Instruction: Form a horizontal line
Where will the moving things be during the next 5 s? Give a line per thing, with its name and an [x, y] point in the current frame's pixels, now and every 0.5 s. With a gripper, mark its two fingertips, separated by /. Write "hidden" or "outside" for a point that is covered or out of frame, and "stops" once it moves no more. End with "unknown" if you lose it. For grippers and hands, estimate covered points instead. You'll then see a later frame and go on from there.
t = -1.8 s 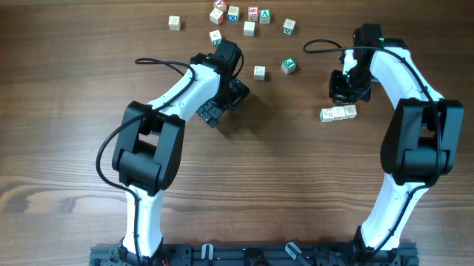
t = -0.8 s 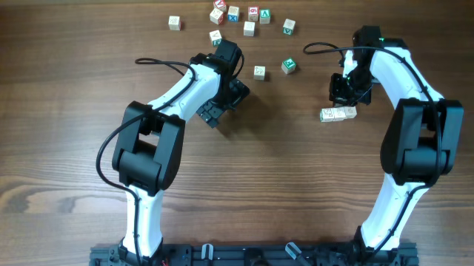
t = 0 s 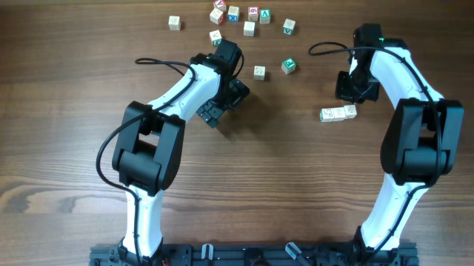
right gripper: [350, 103]/[353, 103] [350, 104]/[354, 105] [350, 104]/[354, 105] [348, 104]/[352, 104] [347, 104]/[351, 105] [347, 105]/[351, 106] [346, 105]/[350, 105] [344, 102]/[348, 103] [357, 103]/[361, 104] [370, 129]/[374, 131] [364, 136]/[367, 136]

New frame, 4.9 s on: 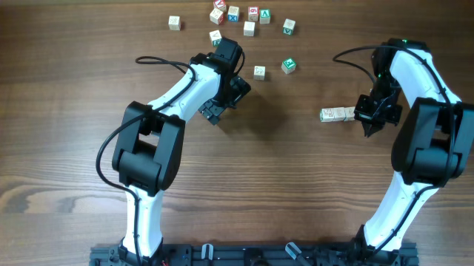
right gripper: [365, 136]/[369, 137] [358, 134]/[362, 136] [352, 133]/[355, 135] [350, 131]/[353, 133] [350, 129]/[353, 131] [357, 133]/[361, 134] [366, 126]/[370, 127] [360, 115]/[363, 117] [352, 115]/[354, 117] [350, 115]/[353, 117] [353, 110]/[356, 112]

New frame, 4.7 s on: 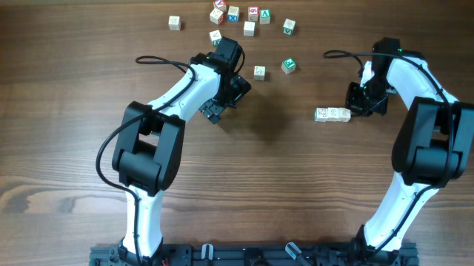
left gripper: [213, 120]/[244, 90] [213, 120]/[244, 90] [213, 120]/[244, 90] [222, 119]/[249, 94] [244, 117]/[261, 102] [265, 115]/[273, 111] [311, 135]/[314, 134] [304, 124]/[308, 122] stops
right gripper: [350, 114]/[353, 116] [354, 107]/[357, 109] [358, 100]/[361, 101] [368, 97]/[371, 98] [387, 99]/[391, 101] [406, 102]/[410, 104] [403, 109]/[408, 111] stops

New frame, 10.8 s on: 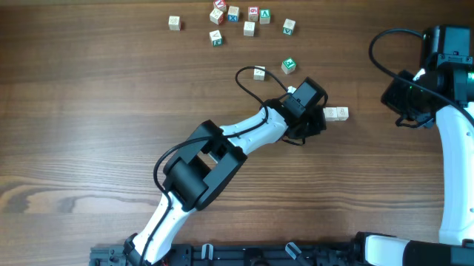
left gripper: [310, 124]/[313, 123] [310, 124]/[313, 122] [310, 123]/[313, 122] [309, 123]/[313, 122] [307, 128]/[311, 126] [301, 134]/[304, 132] [303, 126]/[307, 125] [310, 128]/[314, 128] stops

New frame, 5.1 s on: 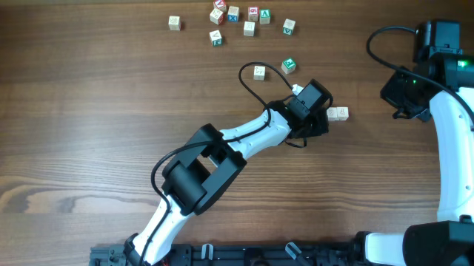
left gripper: [312, 126]/[315, 124] [312, 125]/[316, 123] [312, 124]/[316, 122] [313, 123]/[316, 121] [313, 124]/[317, 122] [309, 127]/[313, 126] [301, 126]/[305, 125] [293, 113]/[296, 112] [295, 114]/[299, 113] [298, 115]/[302, 114] [301, 116]/[304, 115]

